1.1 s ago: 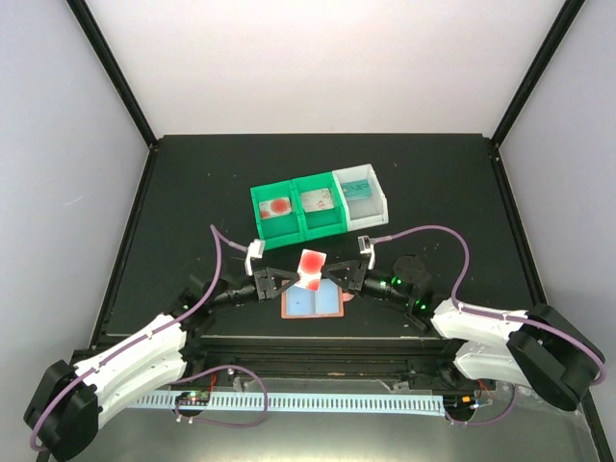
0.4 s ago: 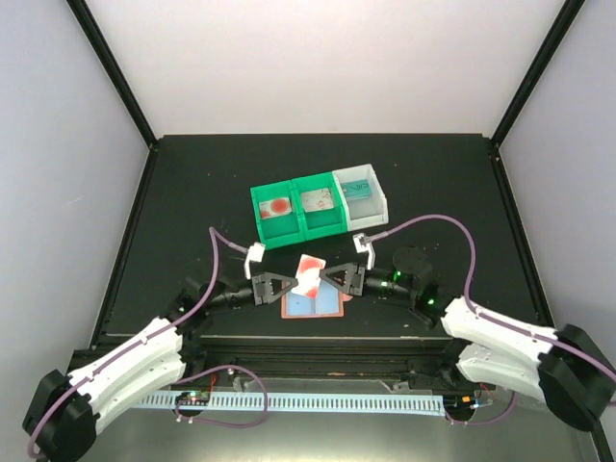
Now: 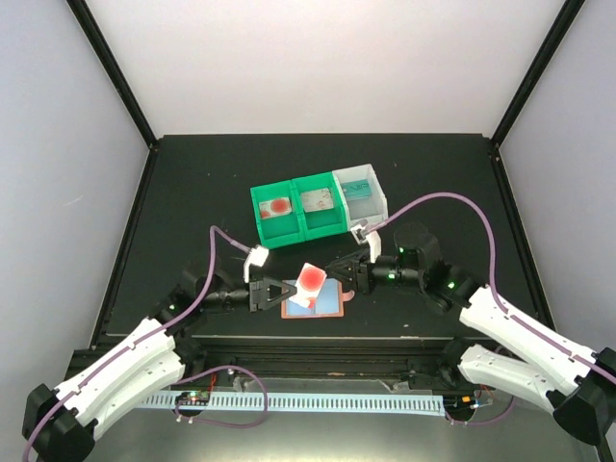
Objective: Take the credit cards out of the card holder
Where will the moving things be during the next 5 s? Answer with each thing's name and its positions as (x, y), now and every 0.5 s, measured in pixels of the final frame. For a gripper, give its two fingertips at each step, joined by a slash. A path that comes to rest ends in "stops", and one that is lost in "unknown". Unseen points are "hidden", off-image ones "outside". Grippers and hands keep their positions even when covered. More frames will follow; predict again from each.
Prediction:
red and white credit card: (308, 286) (308, 293) (307, 294) (301, 268) (291, 229) (280, 206) (273, 203) (272, 203) (274, 205) stops
left gripper: (296, 289)/(296, 293) (296, 295)/(296, 298) (296, 296)/(296, 299) (279, 274)/(278, 281) (267, 270)/(265, 280) (263, 268)/(261, 277) (260, 268)/(259, 276) (261, 267)/(260, 276) (266, 270)/(264, 279) (279, 279)/(277, 287) (291, 285)/(291, 290)
right gripper: (324, 267)/(325, 272) (323, 280)/(323, 284) (322, 280)/(322, 284) (316, 261)/(316, 265) (302, 224)/(302, 228) (288, 205)/(288, 209) (280, 202)/(280, 206) (275, 200)/(275, 205) (278, 191)/(279, 198) (298, 204)/(300, 212) (323, 250)/(325, 256)

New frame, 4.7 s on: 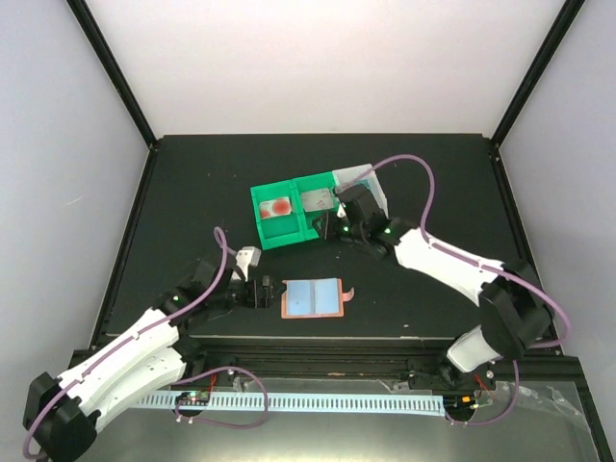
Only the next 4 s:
left gripper: (286, 284)/(286, 290) (295, 287)/(295, 291) (298, 290)/(298, 294) (299, 292)/(299, 295) (301, 292)/(301, 295) (304, 289)/(304, 293) (294, 276)/(292, 283) (276, 255)/(270, 267) (253, 248)/(248, 262)
right gripper: (312, 221)/(315, 229) (333, 275)/(335, 281) (327, 286)/(328, 289) (324, 291)/(324, 295) (322, 290)/(322, 294) (327, 288)/(327, 292) (340, 274)/(342, 281) (358, 244)/(361, 258) (376, 233)/(379, 248)

